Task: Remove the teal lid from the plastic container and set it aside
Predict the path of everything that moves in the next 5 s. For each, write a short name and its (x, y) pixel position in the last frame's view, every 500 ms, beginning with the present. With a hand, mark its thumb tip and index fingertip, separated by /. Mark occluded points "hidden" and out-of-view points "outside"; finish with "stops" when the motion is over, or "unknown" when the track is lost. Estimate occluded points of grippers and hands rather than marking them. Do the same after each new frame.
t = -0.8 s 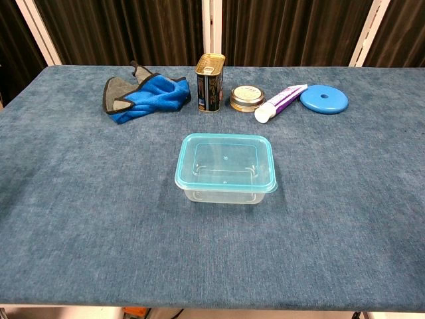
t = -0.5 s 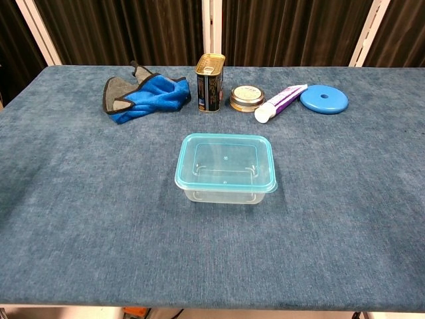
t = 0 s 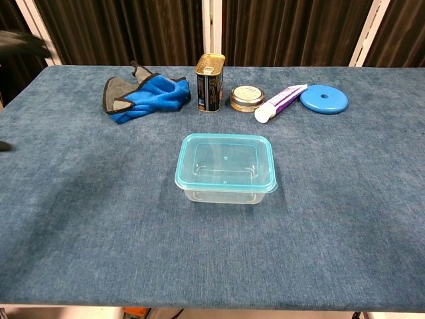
teal plastic lid: (226, 161) (226, 161) (226, 161) (228, 161) (228, 161) (224, 152) (219, 150) (222, 152) (226, 153) stops
clear plastic container: (225, 169) (225, 169) (226, 169) (227, 169) (227, 169) (224, 161) (219, 158) (222, 160) (225, 161) stops
left robot hand: (11, 147)/(50, 54) (140, 192)/(189, 113) (181, 202)/(228, 127) (196, 202)/(241, 128) (201, 197)/(242, 130) (200, 187)/(233, 125) (196, 185)/(227, 123) (198, 186)/(229, 125) (202, 187)/(233, 127) stops
right robot hand: outside outside outside outside outside outside (361, 152)/(329, 50) (309, 168)/(275, 72) (270, 177)/(239, 84) (263, 179)/(236, 90) (273, 182)/(247, 91)

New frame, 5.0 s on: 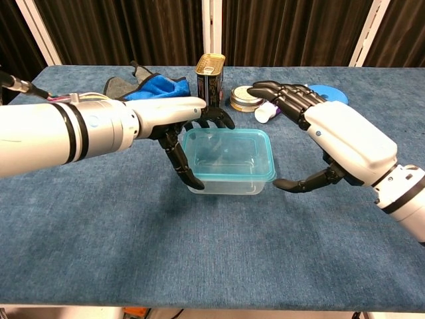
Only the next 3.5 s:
teal plastic lid: (227, 154) (226, 152) (226, 147) (228, 141) (241, 131) (292, 96) (315, 117) (312, 146)
clear plastic container: (227, 162) (226, 160) (225, 161) (229, 164) (227, 167) (223, 169) stops
left robot hand: (203, 188)/(234, 128) (203, 187)/(232, 126) (202, 187)/(232, 126) (205, 190)/(238, 120) (192, 181)/(225, 109) (146, 155)/(172, 82) (83, 133)/(99, 60) outside
right robot hand: (273, 183)/(247, 91) (269, 177)/(242, 83) (263, 161)/(241, 73) (264, 146)/(260, 138) (281, 129)/(274, 122) (336, 91)/(329, 85) (358, 114)/(353, 63) outside

